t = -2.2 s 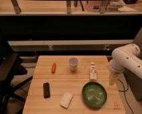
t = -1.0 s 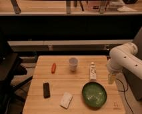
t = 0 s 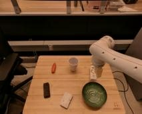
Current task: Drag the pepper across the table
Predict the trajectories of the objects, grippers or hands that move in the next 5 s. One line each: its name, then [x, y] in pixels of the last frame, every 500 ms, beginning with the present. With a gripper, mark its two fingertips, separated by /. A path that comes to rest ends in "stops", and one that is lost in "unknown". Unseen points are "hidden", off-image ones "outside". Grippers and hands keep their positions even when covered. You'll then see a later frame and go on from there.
robot's right gripper: [97, 75]/[90, 60] [94, 73]/[86, 59] [89, 71]/[81, 57] [85, 69]/[75, 56] [81, 67]/[70, 55] [77, 66]/[66, 55] [75, 65]/[63, 55] [74, 64]/[62, 55] [72, 64]/[60, 55] [70, 63]/[58, 54] [69, 63]/[57, 54]

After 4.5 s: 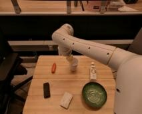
robot's right gripper: [70, 63]/[58, 54] [69, 63]/[57, 54] [68, 62]/[55, 54] [66, 63]/[53, 55] [64, 64]/[52, 57] [63, 66]/[50, 59] [61, 67]/[48, 61] [60, 68]/[48, 62] [59, 69]/[48, 64] [59, 70]/[48, 65] [60, 70]/[48, 65]

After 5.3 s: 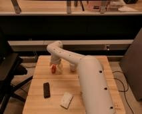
red pepper: [54, 68] [54, 68] [54, 68] [54, 68] [55, 68] [58, 70] [61, 70] [61, 71] [63, 73] [64, 73] [67, 74]
robot's right gripper: [60, 70]/[49, 66] [61, 71]/[49, 66] [61, 70]/[50, 66] [61, 70]/[51, 66] [61, 70]/[52, 67] [59, 69]/[55, 68] [60, 69]/[59, 68] [60, 70]/[59, 69] [62, 71]/[61, 70] [63, 71]/[62, 71] [65, 72]/[64, 72]

